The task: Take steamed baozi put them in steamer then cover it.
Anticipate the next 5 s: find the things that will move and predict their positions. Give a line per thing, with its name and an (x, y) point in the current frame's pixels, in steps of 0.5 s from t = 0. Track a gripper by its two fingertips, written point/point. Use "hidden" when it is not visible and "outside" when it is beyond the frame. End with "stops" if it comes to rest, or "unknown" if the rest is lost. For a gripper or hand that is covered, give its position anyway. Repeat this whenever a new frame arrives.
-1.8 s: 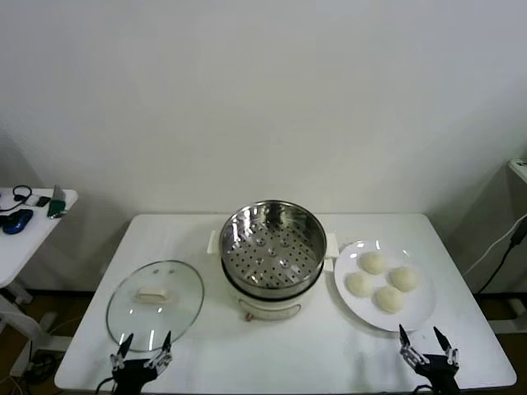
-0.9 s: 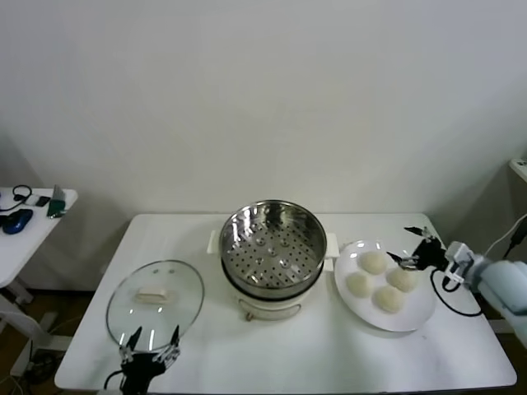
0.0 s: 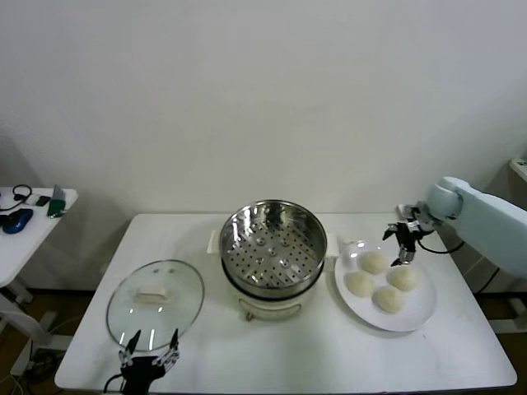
white baozi: (373, 263) (372, 261) (367, 247) (343, 215) (291, 204) (277, 221) (273, 227) stops
robot's right gripper: (381, 245)/(388, 271) (373, 253)/(380, 276) (367, 244)/(373, 263) (327, 181)/(341, 200) (272, 203)/(295, 214) (261, 219)/(283, 226) (256, 214)/(283, 225) (323, 191)/(346, 214) (361, 247)/(373, 276) (356, 266)/(364, 295) (355, 274)/(361, 297)

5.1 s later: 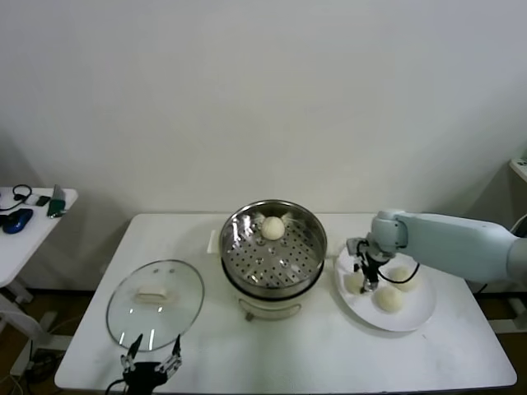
white baozi: (357, 283) (362, 258) (307, 221) (268, 223) (249, 243) (245, 248) stops
white baozi: (390, 299) (390, 299) (390, 299) (390, 299) (390, 299) (390, 299) (390, 299) (389, 298) (388, 298) (387, 297) (349, 285)
robot's left gripper: (143, 340)/(180, 339) (144, 335)/(181, 335) (147, 330)/(184, 331) (147, 329)/(183, 329) (146, 332)/(183, 333) (148, 329)/(184, 331) (156, 323)/(192, 325) (155, 323)/(191, 326) (153, 330)/(190, 332) stops
robot's right gripper: (356, 276)/(361, 296) (359, 238)/(366, 257) (301, 193)/(308, 215) (252, 224)/(259, 246) (240, 238)/(247, 259) (246, 227)/(256, 256) (341, 216)/(353, 246) (383, 264)/(394, 295) (388, 285)/(399, 315) (384, 290)/(392, 314) (366, 240)/(378, 263)

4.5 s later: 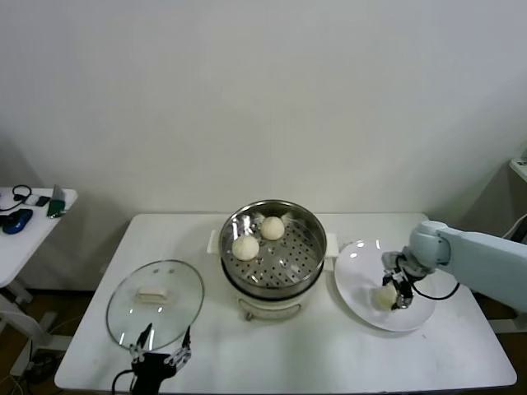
white baozi: (387, 297) (349, 285) (311, 272) (279, 263) (274, 267) (269, 271) stops
white baozi: hidden hidden hidden (403, 278) (403, 278) (403, 278) (403, 278) (403, 278) (403, 278) (401, 270) (370, 237)
robot's right gripper: (384, 290)/(392, 314) (366, 240)/(378, 263) (289, 218)/(312, 235) (260, 266)/(287, 273) (248, 267)/(280, 273) (304, 218)/(332, 238) (395, 223)/(412, 252) (411, 260)/(424, 288) (401, 268)/(412, 295) (399, 269)/(408, 292) (371, 218)/(378, 242)

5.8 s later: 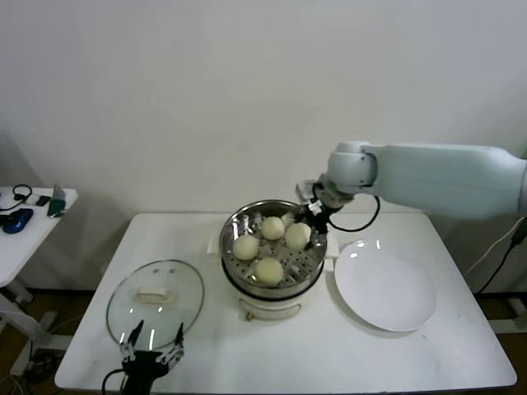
white baozi: (298, 236) (297, 243) (296, 249) stops
robot's left gripper: (145, 326)/(183, 328) (142, 327)/(180, 328) (141, 326)/(180, 328) (144, 323)/(182, 325) (147, 318)/(184, 321) (141, 307)/(179, 308) (123, 303)/(163, 306) (109, 292)/(143, 304) (133, 293)/(149, 309) (141, 282)/(151, 298) (143, 282)/(148, 294)
robot's right gripper: (296, 228)/(305, 254) (294, 239)/(303, 264) (290, 220)/(299, 249) (291, 179)/(289, 210) (338, 161)/(317, 184) (392, 192)/(362, 206) (423, 273)/(389, 278) (426, 312)/(391, 312) (425, 326)/(390, 323) (427, 336)/(391, 331) (426, 337)/(391, 332)

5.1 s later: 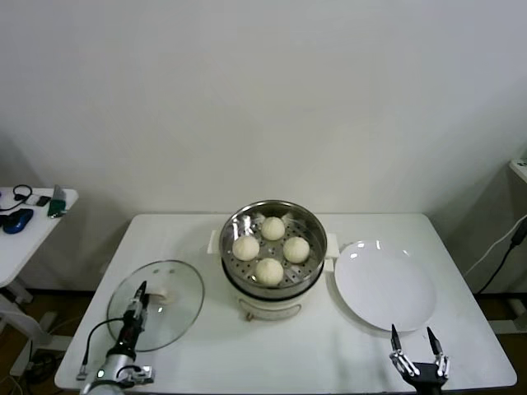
glass lid with white handle: (155, 305) (155, 306) (144, 289) (169, 264) (211, 246) (262, 242) (276, 243) stops
robot's left gripper: (143, 284)/(148, 294) (146, 289)/(147, 291) (136, 273)/(137, 275) (136, 233)/(137, 235) (196, 225)/(197, 227) (252, 220)/(253, 222) (267, 220)/(268, 222) (266, 222)/(267, 224) (267, 224)/(267, 227) (263, 221)/(268, 238) (222, 210)/(249, 233)
robot's right gripper: (426, 336)/(391, 332) (426, 334)/(390, 330) (430, 330)/(393, 326) (430, 328)/(393, 324) (430, 322)/(392, 319) (434, 323)/(396, 321) (433, 324)/(396, 321) (433, 324)/(396, 321) (430, 324)/(393, 322) (430, 327)/(393, 324) (427, 323)/(390, 321)

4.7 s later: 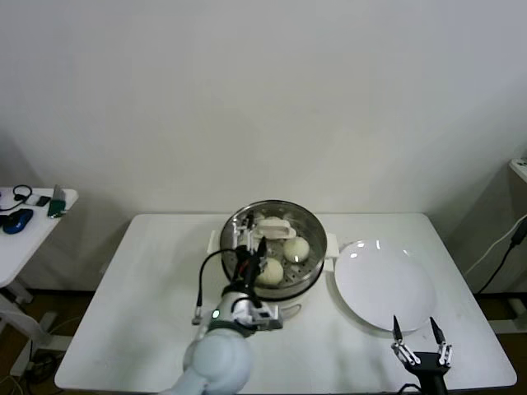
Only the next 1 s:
robot's left gripper: (253, 218)/(264, 241) (191, 214)/(226, 231) (155, 271)/(192, 275)
robot's right gripper: (430, 327)/(393, 324) (426, 322)/(389, 320) (420, 318)/(384, 319)

